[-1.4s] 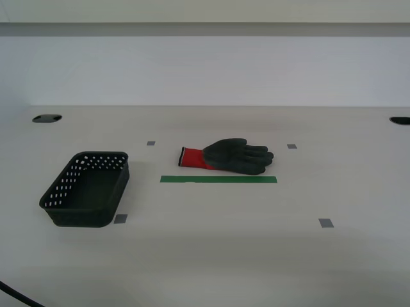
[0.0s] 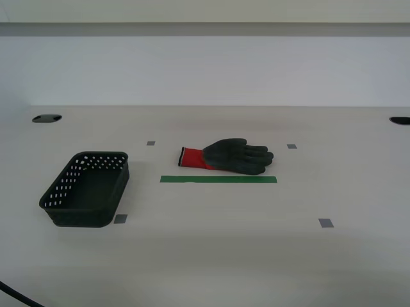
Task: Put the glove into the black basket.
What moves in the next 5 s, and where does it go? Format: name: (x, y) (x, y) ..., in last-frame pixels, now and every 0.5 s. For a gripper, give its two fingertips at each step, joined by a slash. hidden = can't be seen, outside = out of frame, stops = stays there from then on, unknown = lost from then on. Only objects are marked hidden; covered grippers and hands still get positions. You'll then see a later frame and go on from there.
robot's left gripper: outside outside outside (182, 26)/(182, 26) (210, 50)/(210, 50) (239, 113)/(239, 113) (246, 133)/(246, 133) (238, 157)/(238, 157) (229, 152)/(247, 157) (223, 164)/(240, 169) (228, 162)/(245, 166)

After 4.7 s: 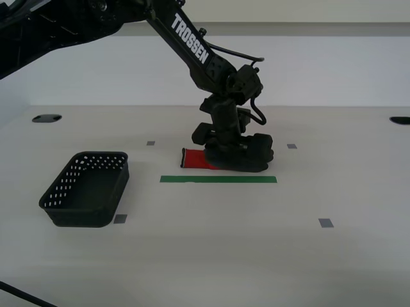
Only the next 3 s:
red and black glove: (230, 157) (230, 157) (233, 153) (235, 141) (205, 122) (109, 109) (72, 135)
robot's left gripper: (227, 160)/(244, 164) (234, 163)/(239, 164) (239, 157)/(239, 157) (239, 139)/(239, 139) (215, 110)/(215, 110) (100, 85)/(100, 85) (64, 124)/(64, 124)

